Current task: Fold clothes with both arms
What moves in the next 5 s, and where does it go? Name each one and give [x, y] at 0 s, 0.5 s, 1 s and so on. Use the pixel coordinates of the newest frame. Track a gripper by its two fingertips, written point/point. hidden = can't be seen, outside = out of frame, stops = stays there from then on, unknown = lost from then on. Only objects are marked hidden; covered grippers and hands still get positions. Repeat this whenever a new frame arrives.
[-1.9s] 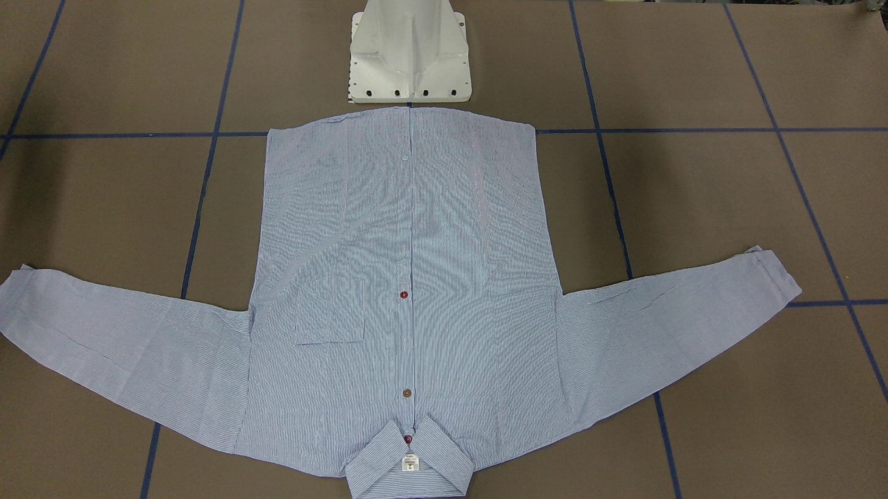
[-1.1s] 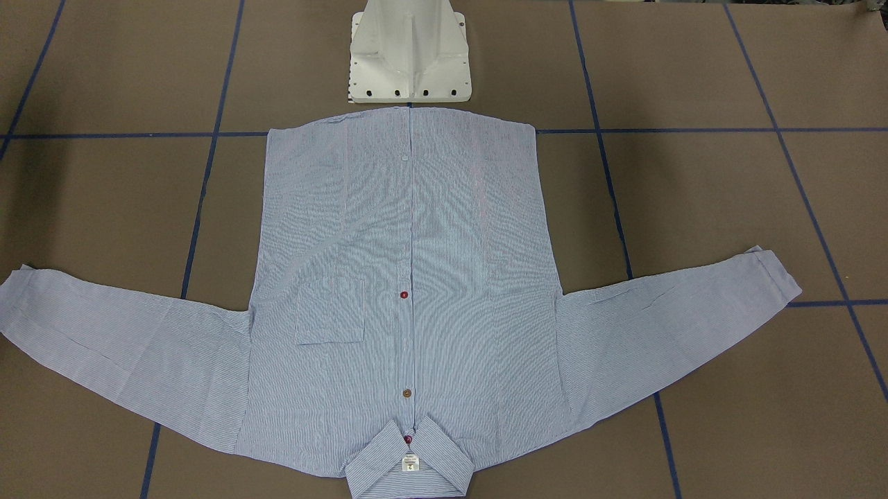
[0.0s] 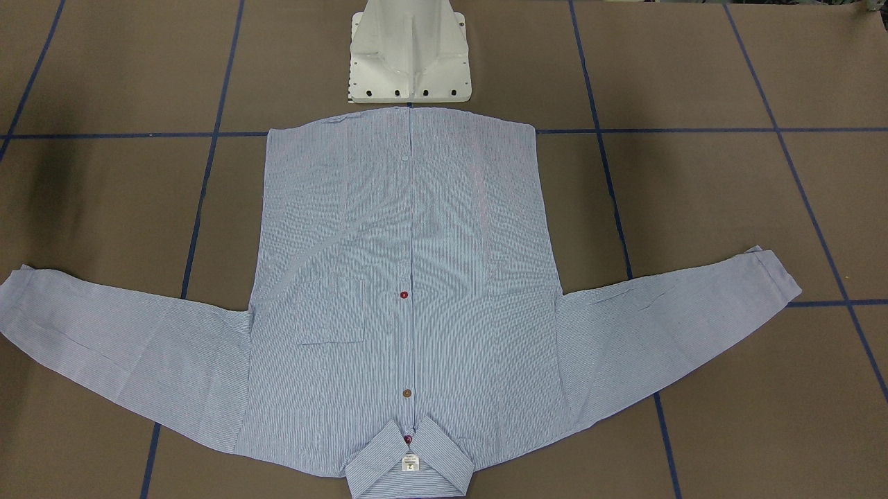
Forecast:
light blue striped shirt: [402, 309] [402, 309] [402, 309] [402, 309] [402, 309] [402, 309] [406, 309] [420, 307] [433, 306] [444, 305] [446, 305]
robot's right gripper: outside [12, 267]/outside [26, 275]/outside [31, 277]/[1, 263] [34, 286]/[6, 272] [29, 284]/[18, 278] [33, 277]/[31, 276] [95, 306]/[94, 305] [304, 331]/[302, 331] [439, 322]/[437, 321] [474, 310]/[467, 309]

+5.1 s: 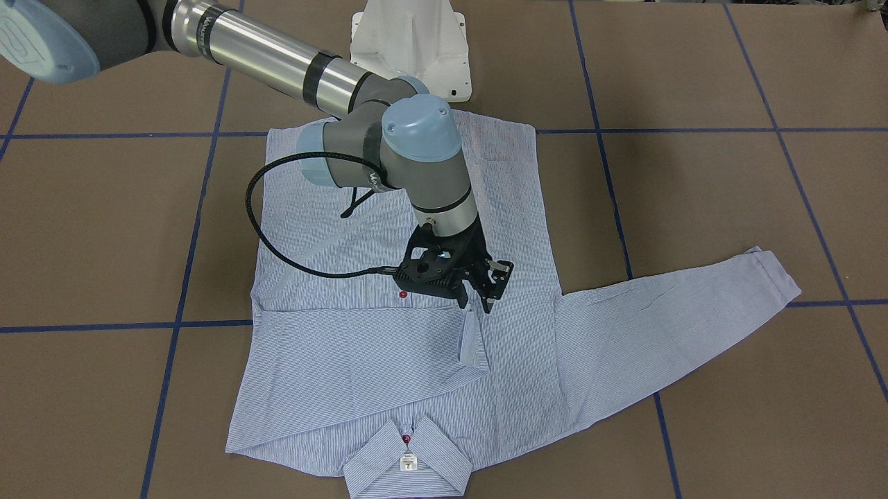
light blue striped shirt: [447, 305] [447, 305] [447, 305] [447, 305] [447, 305] [447, 305] [447, 305] [447, 305] [447, 305] [438, 304] [418, 303]
robot's left gripper: outside outside outside/[844, 244] [829, 260]/[793, 261] [805, 259]/[777, 261] [792, 259]/[770, 261] [783, 260]/[765, 261] [776, 259]/[764, 260] [762, 257]/[762, 257] [685, 271]/[685, 271] [490, 280]/[490, 280]
robot's right gripper: [487, 309]/[469, 306] [523, 309]/[471, 296] [452, 335]/[401, 315] [385, 344]/[339, 321] [377, 337]/[330, 316] [371, 336]/[325, 316] [369, 336]/[323, 316] [370, 335]/[324, 314] [374, 333]/[328, 313] [359, 342]/[312, 321] [233, 351]/[188, 332]

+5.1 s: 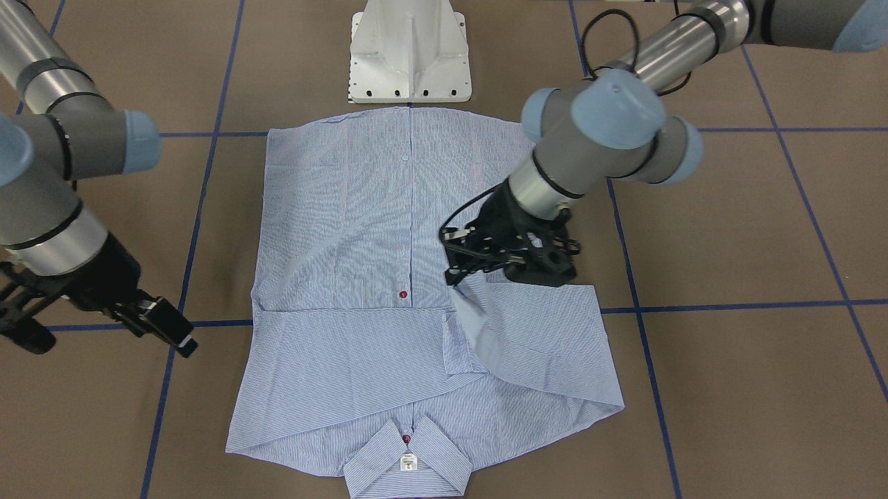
robot's left gripper: [446, 282]/[446, 282] [345, 279]/[345, 279] [334, 276]/[308, 274] [394, 237]/[343, 226] [470, 215]/[423, 200] [503, 228]/[456, 214] [508, 229]/[461, 216] [508, 229]/[461, 217] [508, 231]/[461, 219] [506, 225]/[462, 220] [514, 163]/[478, 165]
robot's right gripper: [192, 351]/[149, 333] [139, 348]/[95, 332] [135, 347]/[92, 330] [196, 299]/[156, 284] [275, 205]/[242, 191] [298, 149]/[270, 135] [296, 145]/[268, 131] [291, 146]/[265, 133] [279, 142]/[273, 138] [278, 133]/[278, 132] [280, 131]/[279, 130]

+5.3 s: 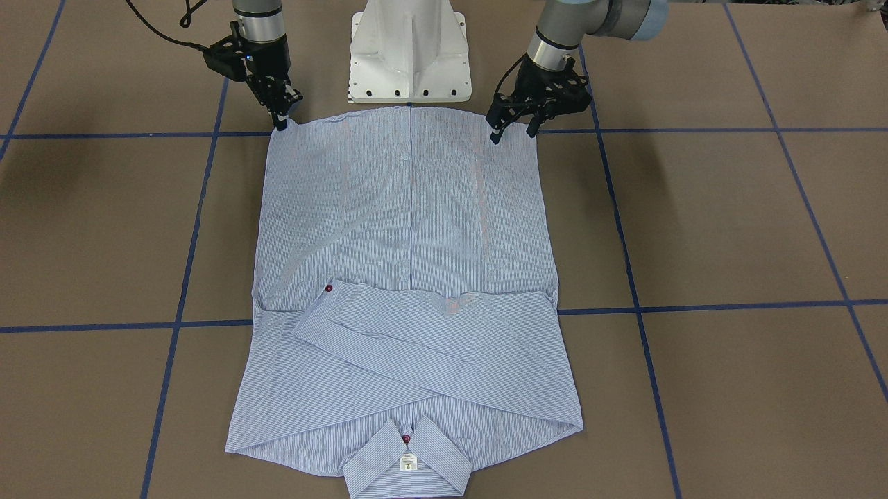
light blue striped shirt: [407, 299] [407, 299] [407, 299] [407, 299] [407, 298] [407, 295] [408, 293] [407, 300] [406, 321] [405, 342] [404, 357]
robot's left gripper: [527, 139]/[493, 144] [540, 124]/[509, 131] [540, 125]/[512, 131] [540, 127]/[516, 133] [530, 132]/[526, 133] [526, 122]/[526, 122] [528, 96]/[528, 96] [554, 143]/[553, 144] [558, 194]/[557, 194] [565, 275]/[564, 275] [570, 352]/[570, 352]
robot's right gripper: [282, 130]/[281, 130] [283, 129]/[283, 129] [283, 129]/[283, 129] [283, 129]/[283, 129] [284, 129]/[284, 129] [286, 128]/[286, 127] [284, 128]/[284, 128] [266, 159]/[266, 159] [244, 188]/[244, 188] [226, 263]/[226, 263] [220, 343]/[220, 342]

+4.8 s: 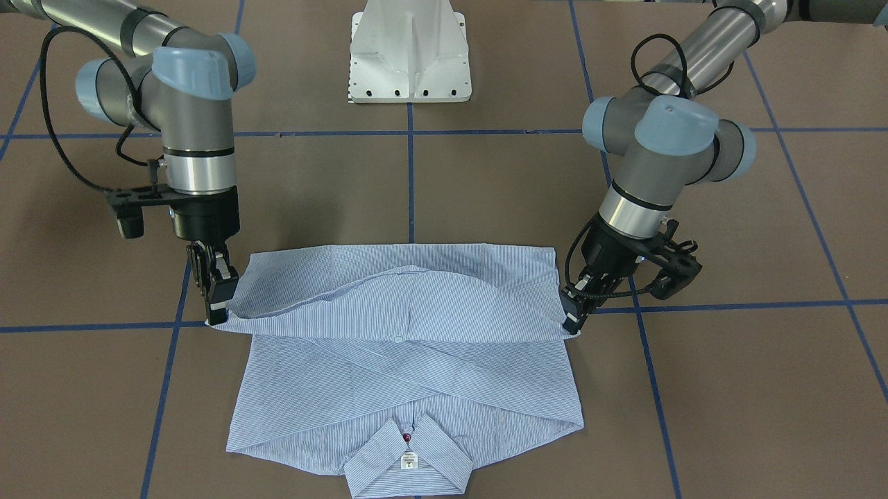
robot's left gripper: [571, 330]/[570, 331] [572, 382]/[572, 382] [590, 411]/[573, 417] [604, 412]/[575, 421] [612, 401]/[581, 408] [624, 390]/[593, 397] [629, 390]/[597, 397] stops
robot's right gripper: [218, 322]/[218, 321] [230, 376]/[230, 375] [232, 409]/[229, 405] [229, 429]/[217, 413] [231, 411]/[215, 390] [251, 311]/[231, 292] [270, 284]/[249, 267] [273, 278]/[252, 262] [264, 272]/[243, 256] [270, 267]/[253, 253] [268, 258]/[268, 258]

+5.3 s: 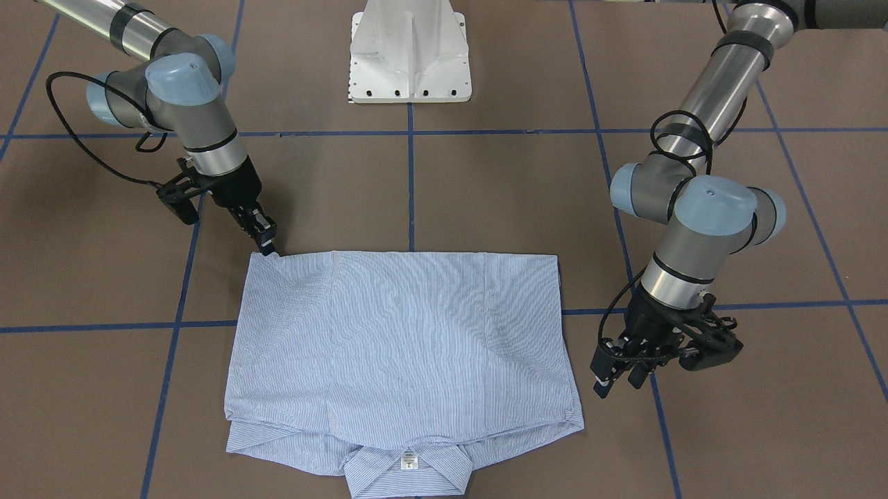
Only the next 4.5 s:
light blue striped shirt: [404, 360] [383, 328] [366, 277] [348, 225] [341, 202] [341, 202] [341, 202] [346, 205] [356, 210] [365, 215]
robot's left gripper: [632, 387]/[600, 395] [630, 382]/[597, 389] [610, 323]/[580, 325] [566, 226]/[538, 224] [542, 184]/[515, 184] [499, 189]/[470, 192] [500, 196]/[473, 200] [503, 204]/[480, 208] [498, 214]/[495, 214] [529, 251]/[529, 251]
robot's right gripper: [269, 253]/[269, 253] [269, 203]/[269, 203] [286, 106]/[286, 106] [300, 50]/[300, 50] [292, 100]/[273, 90] [273, 154]/[244, 138] [265, 172]/[237, 155] [263, 180]/[235, 163] [273, 185]/[245, 168] [274, 187]/[246, 170]

